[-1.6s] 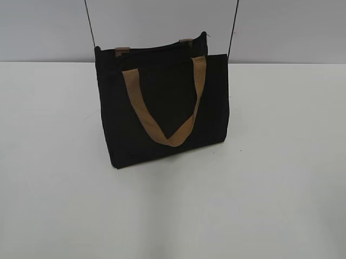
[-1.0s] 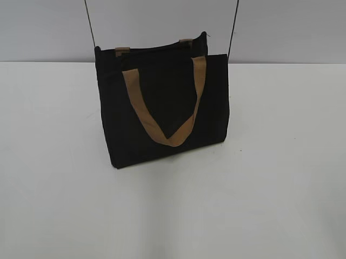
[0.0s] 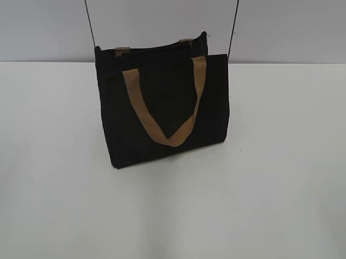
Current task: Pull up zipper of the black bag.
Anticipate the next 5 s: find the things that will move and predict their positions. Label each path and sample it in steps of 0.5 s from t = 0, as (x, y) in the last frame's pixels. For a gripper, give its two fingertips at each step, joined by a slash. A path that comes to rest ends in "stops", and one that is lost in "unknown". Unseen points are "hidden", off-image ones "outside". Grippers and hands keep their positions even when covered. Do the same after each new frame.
robot's left gripper: outside outside outside/(18, 85) (55, 118)/(71, 125) (84, 123)/(97, 131) (106, 111)/(117, 119) (111, 112)/(120, 118) (113, 117)/(119, 121) (115, 119)/(116, 119) (107, 106)/(108, 107) (77, 62)/(78, 63)

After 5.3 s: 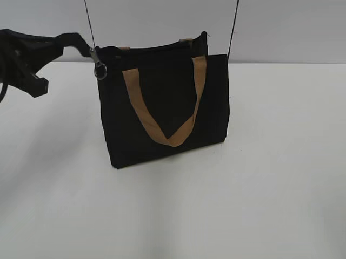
black tote bag with brown handles: (163, 101) (163, 101) (163, 101) (158, 103) (153, 104) (150, 103) stops
robot's left gripper: (59, 45)/(60, 46) (49, 36)/(50, 36) (50, 32)/(51, 33) (53, 17)/(53, 17) outside outside outside stops
robot's right gripper: outside outside outside outside (307, 94)/(331, 71) (202, 51)/(221, 29) (126, 35)/(144, 15) (86, 48)/(104, 30) (92, 46)/(105, 34) (95, 41)/(105, 32) (96, 45)/(106, 36)

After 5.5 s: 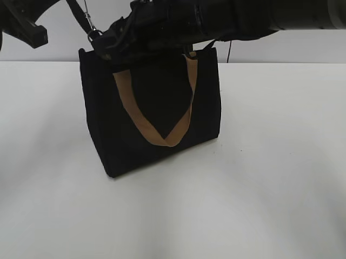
black tote bag with brown handles: (150, 101) (149, 102) (149, 102) (148, 103) (149, 102) (150, 101) (151, 100) (151, 99) (150, 97) (145, 94) (145, 92)
robot's right gripper: (96, 46)/(106, 38) (97, 45)/(104, 39) (97, 41)/(102, 38) (97, 41)/(97, 41) (106, 21)/(106, 21) (114, 34)/(114, 34) (138, 42)/(138, 42) (145, 56)/(145, 56) (160, 49)/(160, 49) (170, 45)/(170, 45) (193, 42)/(193, 42)

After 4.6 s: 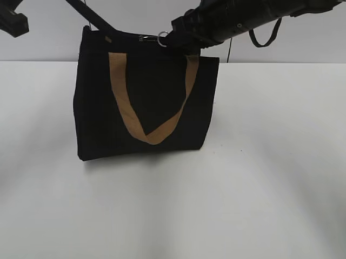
black tote bag with brown handles: (144, 94) (145, 91) (148, 92) (143, 99) (138, 105) stops
robot's left gripper: outside outside outside outside (46, 16)/(51, 19) (16, 24)/(37, 31) outside/(11, 61) outside/(5, 80) outside outside outside
robot's right gripper: (171, 45)/(171, 45) (197, 41)/(197, 41) (215, 40)/(215, 40) (204, 43)/(205, 43) (180, 48)/(190, 44) (186, 43)/(199, 35) (217, 45)/(232, 37) (327, 74)/outside outside outside outside

